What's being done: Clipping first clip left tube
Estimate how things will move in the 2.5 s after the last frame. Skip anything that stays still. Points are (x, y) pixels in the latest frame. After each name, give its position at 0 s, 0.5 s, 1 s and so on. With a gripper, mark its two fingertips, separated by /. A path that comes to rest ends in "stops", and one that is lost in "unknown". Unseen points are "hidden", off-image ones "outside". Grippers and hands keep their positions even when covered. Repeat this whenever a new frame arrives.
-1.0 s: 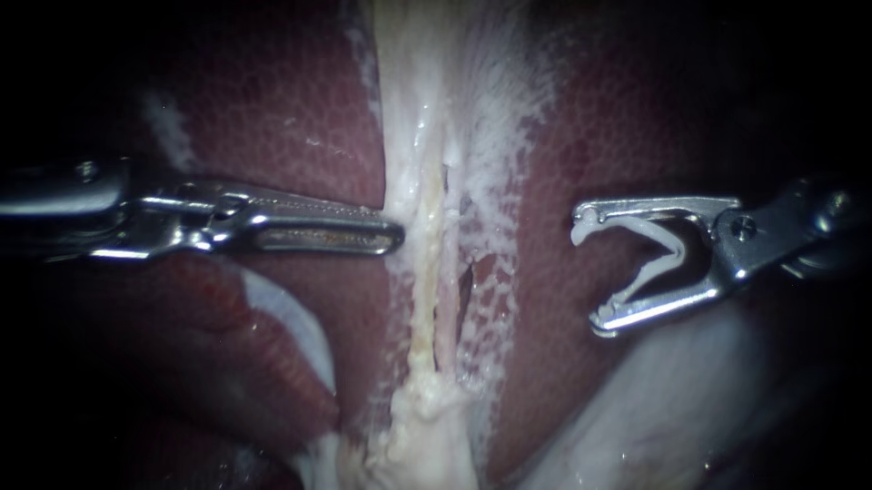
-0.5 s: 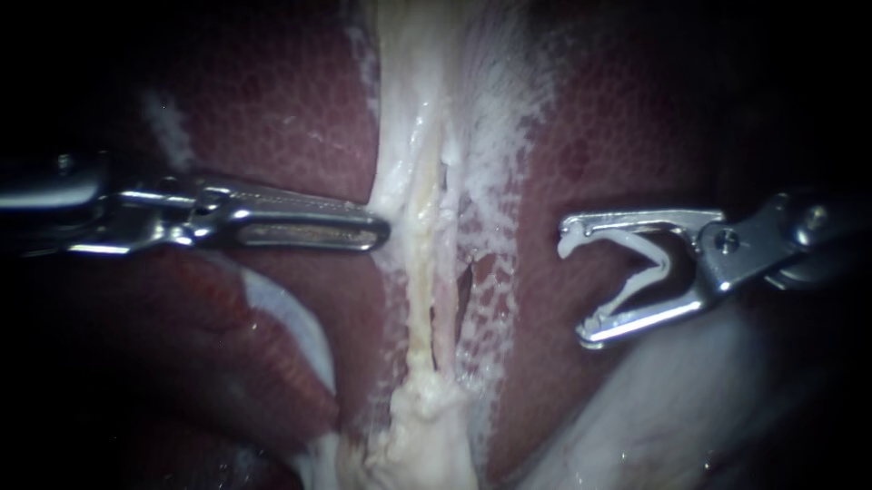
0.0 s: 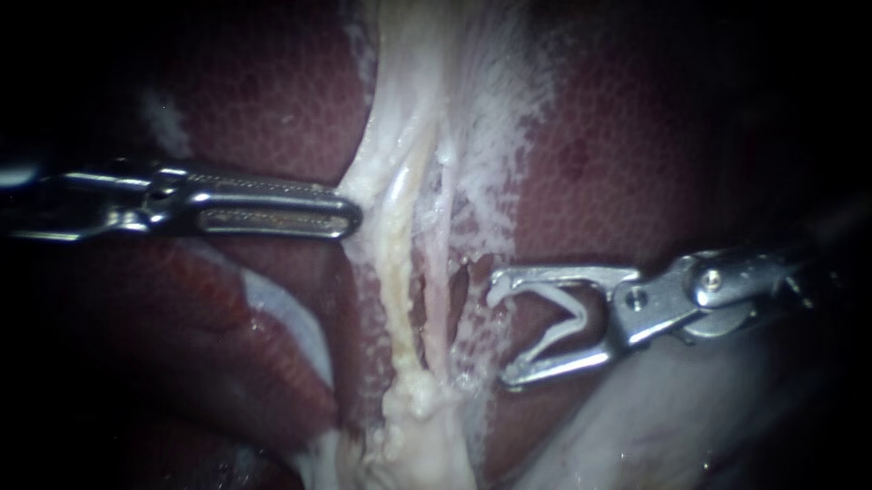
white surgical clip: (537, 325) (489, 348) (441, 372) (425, 397) (391, 392) (385, 389)
right gripper: (492, 276)/(505, 384) (449, 302)/(454, 404) (406, 328)/(403, 423) (386, 355)/(390, 453) (346, 354)/(357, 445) (340, 378)/(345, 417)

